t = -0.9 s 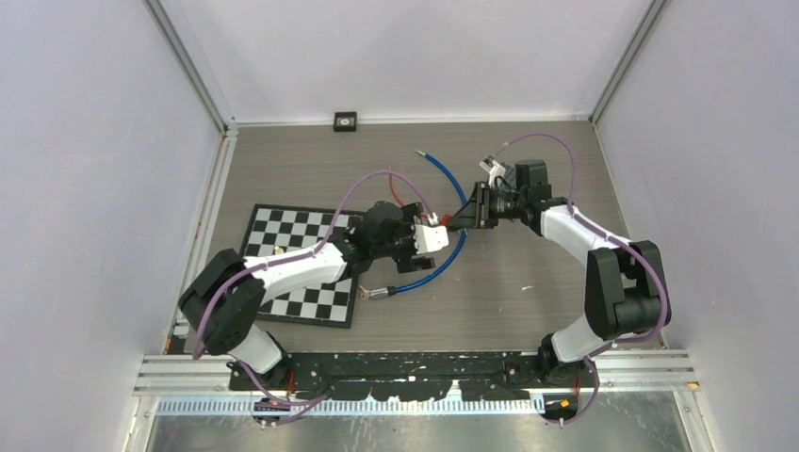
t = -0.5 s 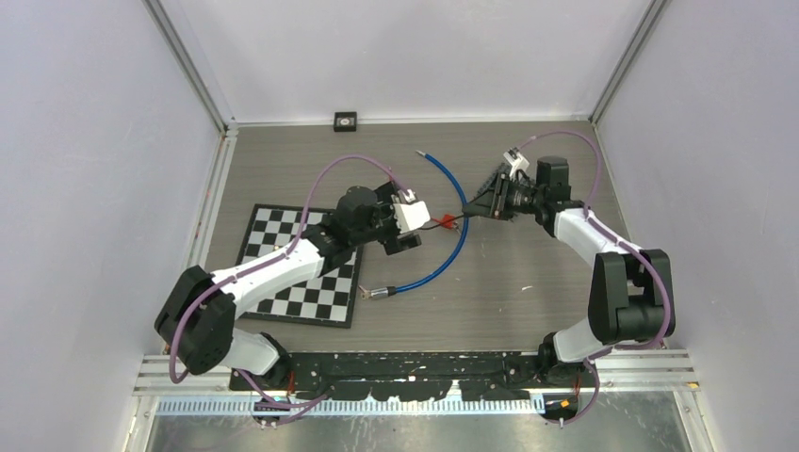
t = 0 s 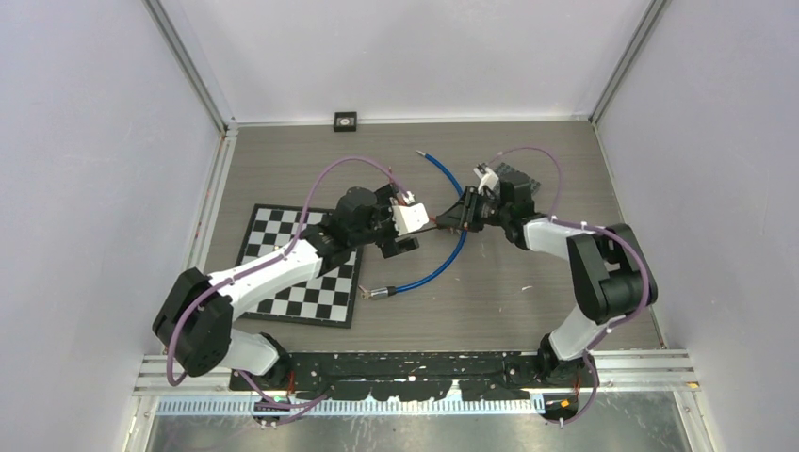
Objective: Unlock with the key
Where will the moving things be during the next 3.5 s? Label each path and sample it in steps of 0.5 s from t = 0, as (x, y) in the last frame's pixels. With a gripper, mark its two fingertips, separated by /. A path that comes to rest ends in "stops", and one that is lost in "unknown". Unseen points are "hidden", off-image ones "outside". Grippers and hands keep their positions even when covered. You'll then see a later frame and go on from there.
robot's left gripper: (395, 201)/(409, 237) (389, 203)/(403, 240) (388, 206)/(402, 242) (374, 204)/(393, 238) (317, 184)/(352, 199) (277, 182)/(317, 188) (271, 185)/(312, 193) (279, 193)/(318, 202)
robot's right gripper: (438, 220)/(442, 221) (428, 224)/(434, 225) (433, 229)/(448, 228) (468, 197)/(491, 193) (506, 202)/(536, 204) (529, 189)/(563, 194) (532, 191)/(569, 192) (531, 200)/(568, 199)

